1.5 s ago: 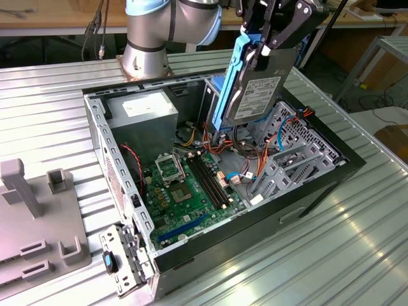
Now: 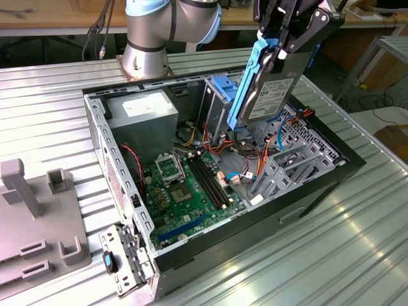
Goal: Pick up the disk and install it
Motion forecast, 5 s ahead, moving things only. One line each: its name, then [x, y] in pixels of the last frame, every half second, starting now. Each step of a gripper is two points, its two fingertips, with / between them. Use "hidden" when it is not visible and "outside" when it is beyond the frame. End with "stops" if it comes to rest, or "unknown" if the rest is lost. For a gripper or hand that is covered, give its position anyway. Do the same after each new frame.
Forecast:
hard disk in blue caddy: [271, 84] [272, 85] [273, 85] [273, 86] [274, 86] [274, 87] [274, 87] [274, 87] [279, 93] [284, 99] [289, 104]
gripper: [255, 58]/[266, 68] [256, 58]/[267, 69] [256, 59]/[267, 69] [257, 59]/[268, 70] [258, 60]/[268, 70] [257, 60]/[268, 70] [257, 60]/[268, 70] [258, 61]/[268, 71] [261, 63]/[272, 74] [268, 71]/[279, 82] [275, 79]/[287, 91]

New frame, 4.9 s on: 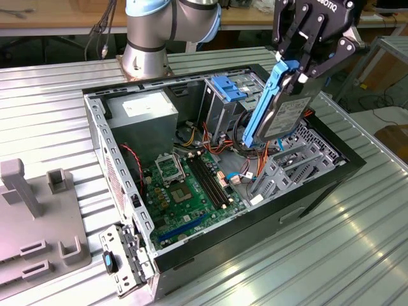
hard disk in blue caddy: [288, 103] [293, 107] [299, 111] [305, 115] [311, 118] [316, 122] [316, 124] stops
gripper: [274, 78]/[286, 89] [285, 83]/[297, 95] [290, 91]/[302, 103] [298, 93]/[310, 104] [301, 95]/[313, 106] [305, 98]/[317, 108] [305, 99]/[317, 110] [304, 102]/[316, 113] stops

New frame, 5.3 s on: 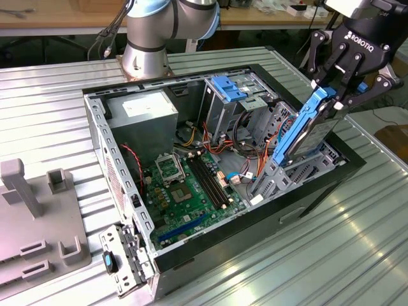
gripper: [305, 101]/[317, 112] [306, 101]/[318, 112] [307, 101]/[319, 112] [308, 100]/[320, 111] [309, 100]/[321, 111] [309, 100]/[321, 111] [310, 98]/[323, 109] stops

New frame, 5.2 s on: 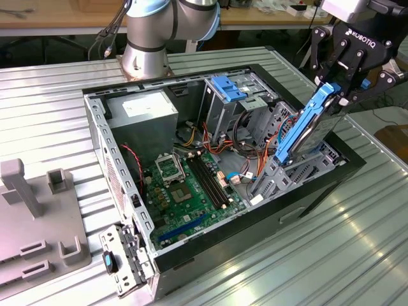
gripper: [312, 96]/[325, 106] [313, 95]/[325, 106] [313, 95]/[325, 105] [313, 94]/[326, 105] [312, 94]/[325, 104] [310, 94]/[323, 105] [309, 96]/[321, 107] [307, 98]/[319, 109] [307, 99]/[320, 109] [306, 100]/[319, 110] [305, 102]/[317, 113]

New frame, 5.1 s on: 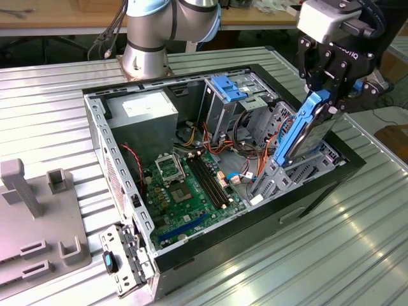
hard disk in blue caddy: [314, 128] [314, 128] [314, 128] [314, 128] [314, 129] [314, 131] [312, 133] [304, 143] [298, 151] [296, 152] [293, 158]
gripper: [304, 103]/[317, 113] [304, 103]/[316, 114] [302, 104]/[314, 115] [302, 104]/[314, 115] [302, 105]/[314, 116] [302, 107]/[314, 118] [300, 110]/[312, 121] [292, 124]/[303, 134] [285, 135]/[295, 145] stops

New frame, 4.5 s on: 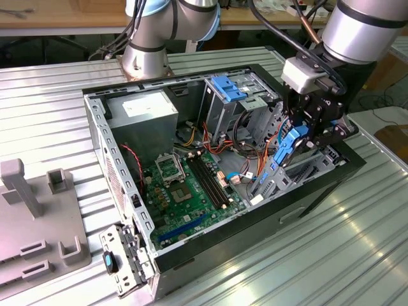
hard disk in blue caddy: [296, 152] [293, 158] [289, 164] [286, 169] stops
gripper: [285, 135]/[295, 145] [285, 135]/[296, 146] [286, 136]/[296, 146] [288, 133]/[301, 146] [301, 136]/[303, 138] [304, 137]/[304, 137] [305, 136]/[305, 136] [305, 136]/[305, 136] [305, 136]/[306, 136] [308, 135]/[308, 135] [309, 135]/[310, 135]

